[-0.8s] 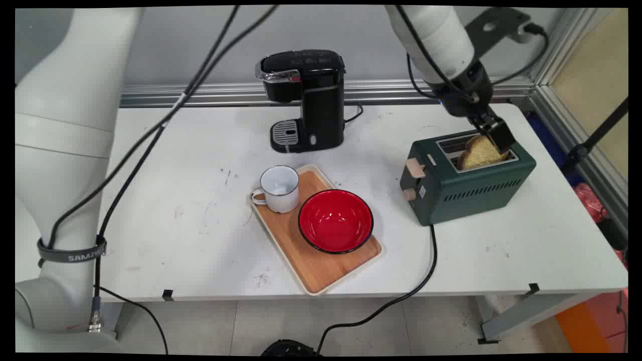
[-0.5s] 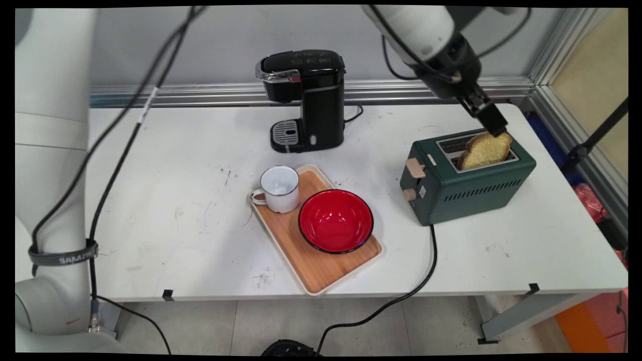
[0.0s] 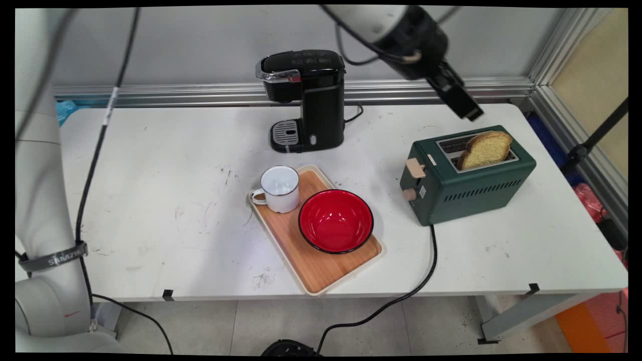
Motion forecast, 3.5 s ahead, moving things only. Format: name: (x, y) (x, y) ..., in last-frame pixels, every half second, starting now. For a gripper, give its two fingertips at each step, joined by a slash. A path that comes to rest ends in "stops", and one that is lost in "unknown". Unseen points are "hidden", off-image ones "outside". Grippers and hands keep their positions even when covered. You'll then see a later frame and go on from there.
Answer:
black robot gripper: (476, 118)/(473, 115) (436, 109)/(433, 106) (437, 117)/(434, 114) (436, 135)/(433, 132) (431, 157)/(428, 154) (424, 166)/(421, 163) (418, 171)/(414, 167) (415, 175)/(411, 171)

